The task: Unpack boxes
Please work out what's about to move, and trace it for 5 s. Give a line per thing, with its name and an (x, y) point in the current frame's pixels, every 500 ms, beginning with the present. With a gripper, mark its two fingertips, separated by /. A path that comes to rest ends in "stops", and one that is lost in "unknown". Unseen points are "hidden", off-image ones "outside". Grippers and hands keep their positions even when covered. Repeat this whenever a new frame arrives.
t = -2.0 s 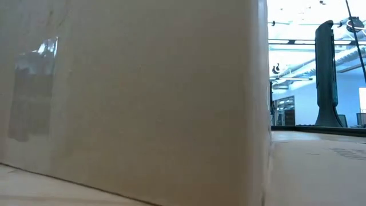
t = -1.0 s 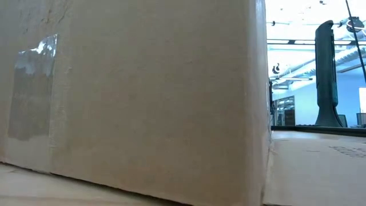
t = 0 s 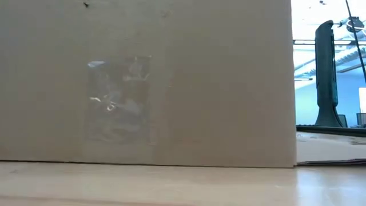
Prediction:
brown cardboard box: (149, 81) (142, 79) (140, 79) (140, 79) (141, 80) (143, 80) (151, 80) (163, 83) (170, 81) (176, 80) (179, 79)

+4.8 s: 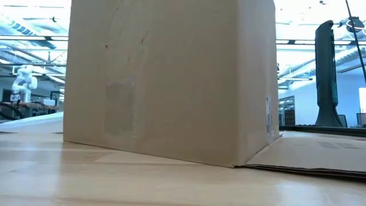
brown cardboard box: (178, 80) (180, 77) (175, 77) (184, 76) (180, 76) (173, 76) (166, 76) (178, 78) (190, 80) (202, 82) (204, 83)
white padded mailer: (57, 122) (57, 122) (57, 122) (57, 122) (57, 122) (57, 122) (57, 122) (62, 122) (67, 122) (71, 122) (71, 122)

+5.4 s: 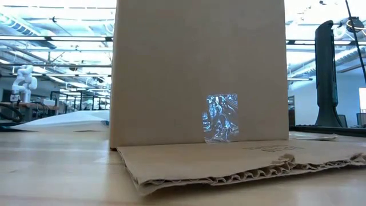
brown cardboard box: (205, 85) (205, 86) (204, 83) (204, 83) (203, 82) (201, 80) (189, 76) (170, 73) (167, 73) (170, 73) (178, 73)

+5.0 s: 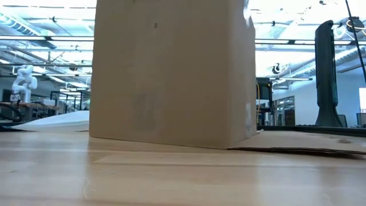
brown cardboard box: (178, 73) (182, 74) (182, 74) (182, 72) (193, 73) (204, 74) (205, 74) (205, 74) (190, 74) (172, 73) (161, 72)
right gripper: outside outside (269, 16)/(240, 5) (261, 41)/(236, 27) outside outside outside outside outside outside outside

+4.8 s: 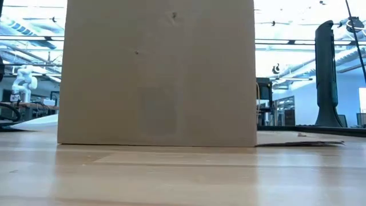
brown cardboard box: (161, 72) (162, 72) (162, 72) (163, 72) (165, 73) (164, 73) (164, 73) (171, 73) (182, 72) stops
left gripper: outside outside outside outside outside outside (108, 33)/(123, 24) (103, 26)/(118, 17) outside outside outside

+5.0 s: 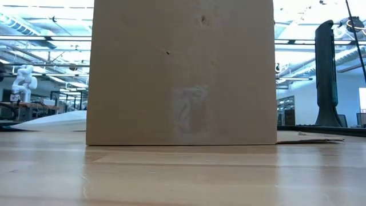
brown cardboard box: (184, 72) (184, 72) (180, 72) (184, 73) (188, 74) (193, 76) (194, 76) (195, 77) (191, 82) (192, 87) (200, 88)
white padded mailer: (70, 122) (70, 122) (57, 121) (60, 121) (63, 122) stops

